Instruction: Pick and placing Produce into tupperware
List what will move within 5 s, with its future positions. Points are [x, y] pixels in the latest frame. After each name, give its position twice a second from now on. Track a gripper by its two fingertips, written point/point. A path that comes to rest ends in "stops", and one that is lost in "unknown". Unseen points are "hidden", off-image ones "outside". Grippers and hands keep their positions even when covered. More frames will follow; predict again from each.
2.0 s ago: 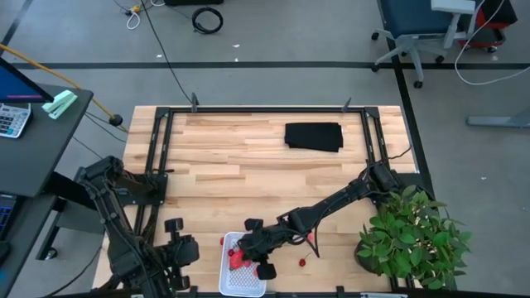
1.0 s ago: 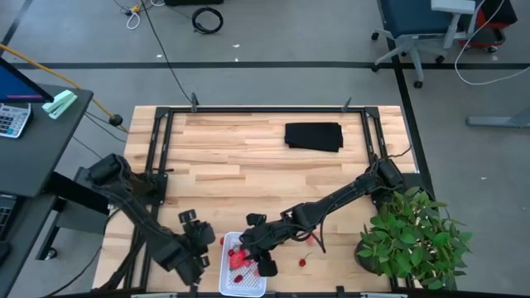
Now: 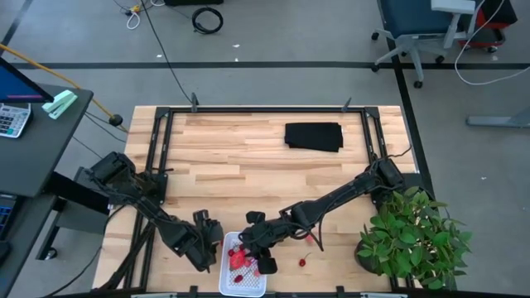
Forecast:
robot's left gripper: [216, 230]/[218, 243] [220, 231]/[223, 244] [222, 229]/[225, 243] [225, 227]/[228, 240] [227, 228]/[229, 239] [228, 230]/[229, 236] [218, 222]/[220, 228] [228, 240]/[228, 246] [251, 253]/[251, 261] [258, 248]/[258, 256] [255, 237]/[254, 249]
robot's right gripper: [244, 257]/[242, 248] [242, 252]/[240, 243] [242, 253]/[241, 244] [242, 253]/[241, 244] [242, 253]/[241, 244] [242, 253]/[241, 244] [245, 252]/[243, 243] [263, 263]/[262, 254] [282, 270]/[282, 259] [283, 271]/[284, 260] [287, 267]/[288, 256]

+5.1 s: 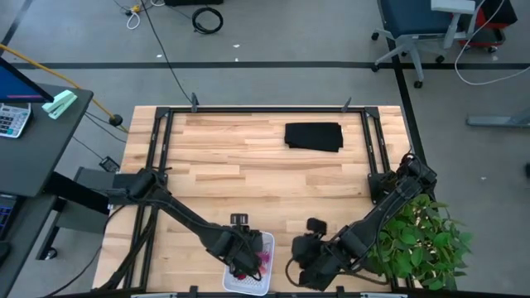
robot's left gripper: [249, 236]/[249, 248] [237, 227]/[237, 237] [238, 220]/[237, 228] [230, 218]/[229, 226] [220, 220]/[220, 227] [220, 219]/[220, 225] [218, 223]/[218, 229] stops
robot's right gripper: [294, 260]/[295, 249] [308, 247]/[311, 238] [310, 243]/[312, 234] [308, 238]/[310, 230] [311, 235]/[314, 227] [315, 249]/[318, 241] [322, 254]/[325, 244] [321, 251]/[325, 240] [324, 250]/[328, 243] [325, 252]/[329, 243] [327, 256]/[333, 245]

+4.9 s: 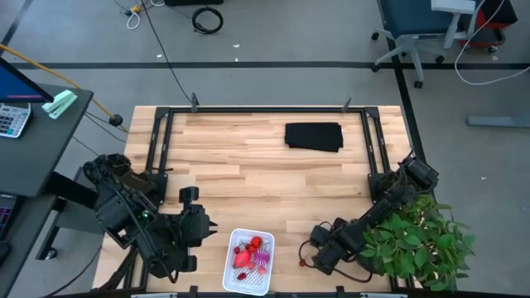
robot's left gripper: [216, 226]/[216, 231] [216, 226]/[216, 231] [217, 226]/[217, 230] [218, 224]/[218, 228] [218, 223]/[218, 227] [219, 220]/[219, 225] [223, 214]/[223, 218] [223, 214]/[223, 218] [223, 213]/[223, 217] [225, 209]/[225, 214] [227, 206]/[227, 210]
robot's right gripper: [327, 255]/[332, 244] [328, 255]/[333, 245] [324, 246]/[326, 242] [283, 223]/[285, 218] [253, 245]/[254, 240] [252, 247]/[252, 241] [255, 250]/[256, 239] [272, 258]/[273, 248] [289, 276]/[291, 266] [288, 272]/[292, 262] [302, 268]/[305, 257]

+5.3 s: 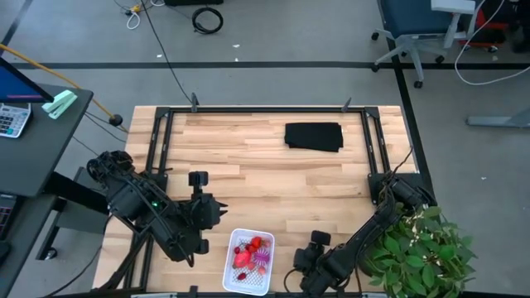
robot's left gripper: [227, 206]/[227, 211] [227, 206]/[227, 211] [227, 206]/[227, 211] [227, 206]/[227, 210] [227, 206]/[227, 210] [227, 206]/[227, 210] [227, 206]/[227, 210] [216, 197]/[216, 201] [168, 149]/[168, 153] [183, 159]/[184, 162] [194, 170]/[195, 173]
robot's right gripper: [304, 262]/[306, 250] [311, 258]/[314, 247] [307, 256]/[309, 248] [299, 242]/[299, 241] [274, 221]/[275, 220] [253, 251]/[252, 251] [250, 249]/[249, 241] [278, 231]/[276, 221] [318, 217]/[314, 207] [338, 195]/[334, 185] [341, 186]/[338, 177]

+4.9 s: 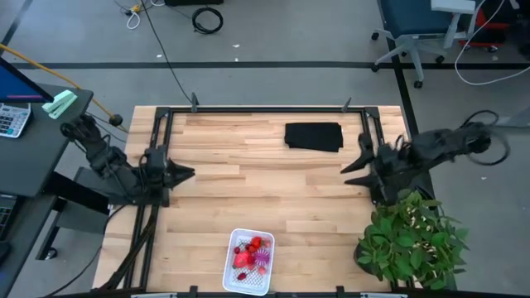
robot's left gripper: [195, 171]/[196, 174] [195, 168]/[195, 170] [198, 172]/[198, 175] [200, 178]/[200, 180] [200, 178]/[200, 180] [198, 199]/[197, 202] [197, 210]/[195, 214] stops
robot's right gripper: [344, 182]/[341, 172] [344, 187]/[341, 179] [345, 188]/[341, 180] [336, 191]/[334, 184] [333, 193]/[331, 185] [332, 188]/[331, 181] stops

